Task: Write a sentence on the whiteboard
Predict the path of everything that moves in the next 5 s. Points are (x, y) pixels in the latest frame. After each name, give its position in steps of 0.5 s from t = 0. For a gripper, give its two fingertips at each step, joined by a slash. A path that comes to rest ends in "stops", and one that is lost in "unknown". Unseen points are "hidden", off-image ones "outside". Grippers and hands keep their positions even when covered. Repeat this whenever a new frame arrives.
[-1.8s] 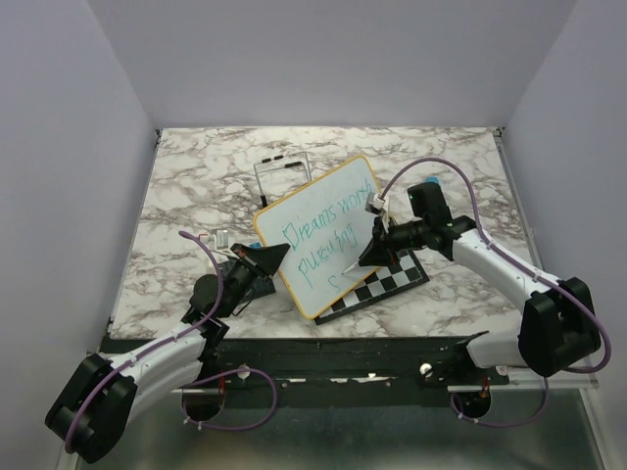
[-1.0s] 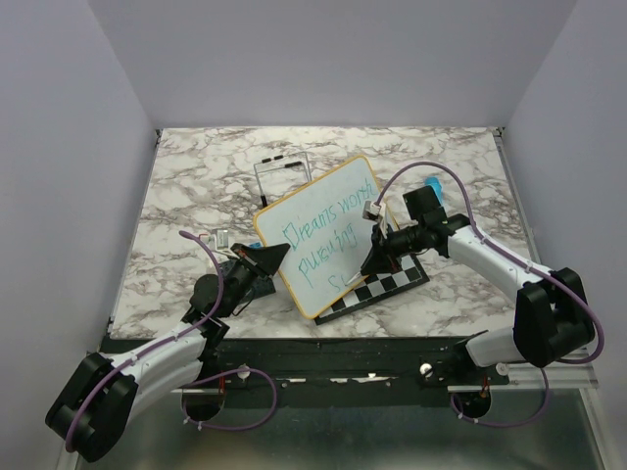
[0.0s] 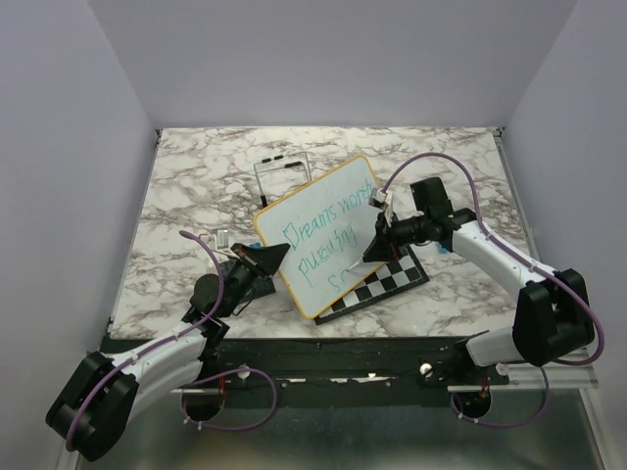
white marker pen: (367, 258) (369, 262) (370, 254) (372, 250) (375, 260) (375, 242) (374, 237) (375, 242) (375, 245) (378, 244) (379, 257)
robot's right gripper: (364, 258)/(364, 255) (366, 267)/(367, 264) (362, 252)/(363, 250) (368, 250)/(368, 248) (371, 261)/(372, 259) (371, 242)/(372, 240) (369, 237)/(370, 234) (371, 243)/(372, 241) (371, 246)/(372, 244) (374, 244)/(375, 242) (376, 258)/(377, 256)

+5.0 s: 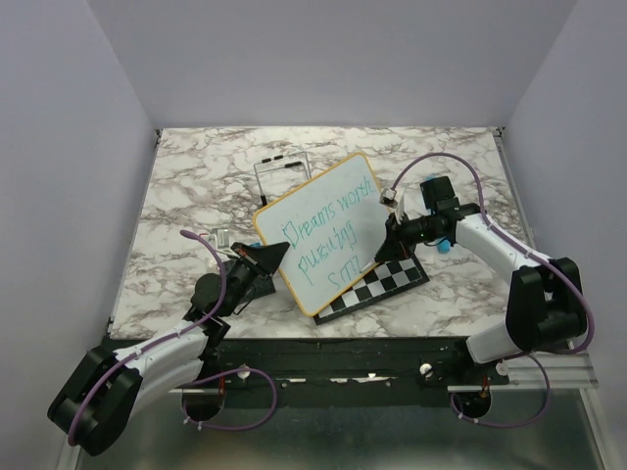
white marker pen: (379, 258) (381, 238) (380, 236) (382, 244) (385, 252) (388, 244) stops
robot's right gripper: (376, 258)/(377, 256) (377, 239)/(378, 237) (376, 234)/(377, 232) (378, 245)/(379, 243) (381, 254)/(383, 252) (386, 243)/(387, 241) (384, 238)/(386, 236) (382, 239)/(384, 237) (382, 241)/(383, 239) (384, 241)/(385, 239) (386, 239)/(388, 237)

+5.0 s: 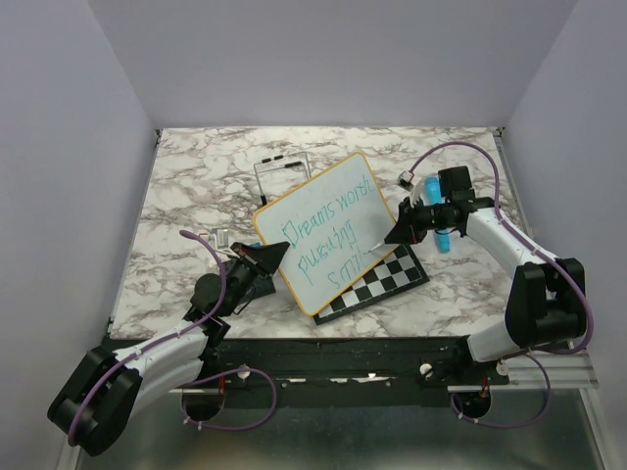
yellow-framed whiteboard: (326, 234) (326, 234) (326, 234) (326, 234) (326, 234) (326, 234) (329, 217) (328, 194) (311, 149) (294, 127) (287, 130)
white marker pen: (390, 239) (388, 238) (386, 238) (388, 245) (397, 234) (403, 220) (409, 222) (414, 224) stops
robot's left gripper: (288, 241)/(288, 241) (288, 241)/(288, 241) (288, 241)/(288, 241) (288, 241)/(288, 241) (288, 241)/(288, 241) (288, 241)/(288, 241) (296, 226)/(296, 226) (297, 196)/(297, 196) (277, 150)/(277, 150) (244, 120)/(244, 120) (234, 130)/(234, 130)
robot's right gripper: (386, 239)/(388, 237) (385, 234)/(387, 232) (382, 239)/(383, 238) (385, 245)/(386, 244) (393, 235)/(395, 233) (399, 219)/(400, 217) (410, 222)/(411, 219) stops

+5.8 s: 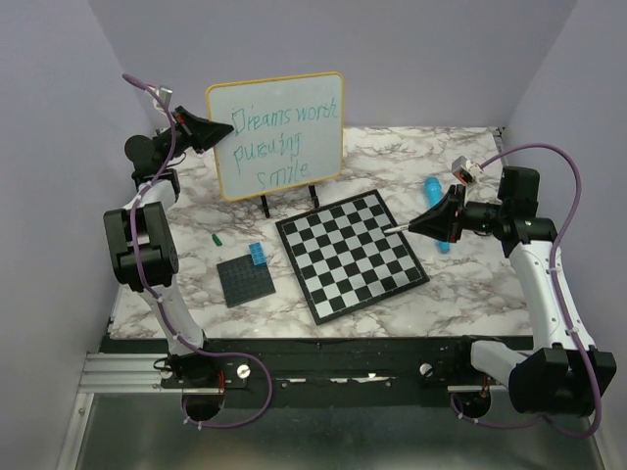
yellow-framed whiteboard: (276, 135) (274, 133) (275, 138) (275, 142) (275, 145) (276, 146) (276, 150) stops
robot's left gripper: (229, 124)/(229, 124) (228, 123)/(228, 123) (230, 130)/(230, 130) (230, 134)/(230, 134) (228, 135)/(228, 135) (229, 132)/(229, 132) (231, 139)/(231, 139) (230, 139)/(230, 139) (230, 138)/(230, 138) (230, 136)/(230, 136) (230, 141)/(230, 141)

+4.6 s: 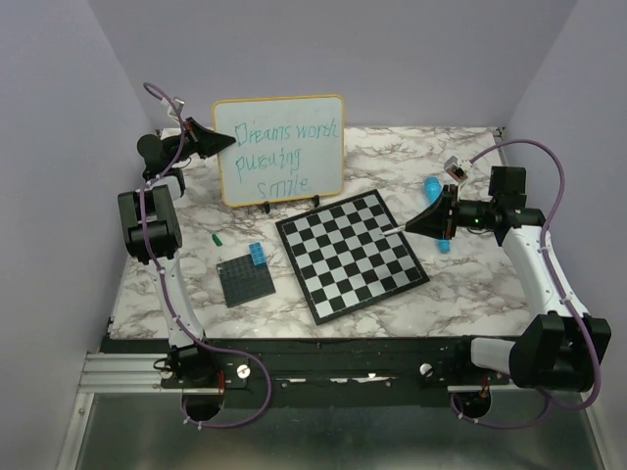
robot's left gripper: (231, 138)/(231, 138) (231, 145)/(231, 145) (227, 152)/(229, 153) (224, 154)/(228, 159) (219, 158)/(230, 168) (184, 162)/(199, 163) (155, 152)/(180, 141) (200, 221)/(220, 209) (211, 241)/(219, 236) (213, 242)/(221, 239) (214, 240)/(214, 240)

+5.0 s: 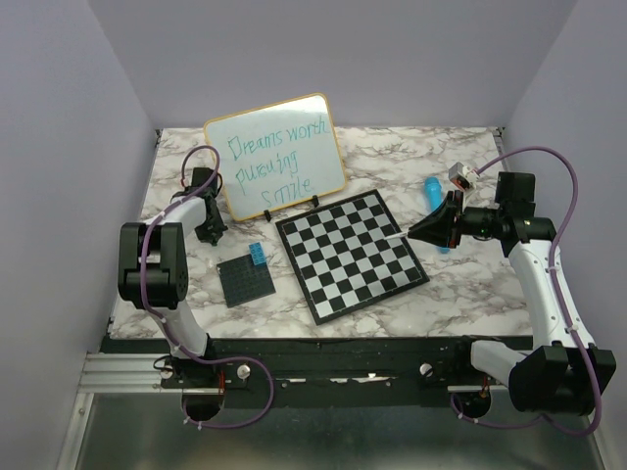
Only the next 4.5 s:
white marker pen: (412, 233) (412, 233) (412, 233) (406, 237) (388, 245) (376, 249) (372, 252) stops
green marker cap: (215, 241) (214, 244) (228, 240) (268, 242) (328, 253) (348, 261) hidden hidden hidden hidden
robot's left gripper: (214, 240)/(214, 240) (215, 243)/(215, 243) (221, 241)/(221, 241) (263, 238)/(263, 238) (334, 256)/(334, 256) (341, 268)/(341, 268) (340, 273)/(340, 273) stops
robot's right gripper: (409, 232)/(410, 229) (409, 232)/(410, 229) (409, 232)/(410, 229) (407, 232)/(408, 229) (384, 242)/(384, 240) (373, 248)/(373, 247) (369, 251)/(369, 250) (367, 252)/(367, 251) stops

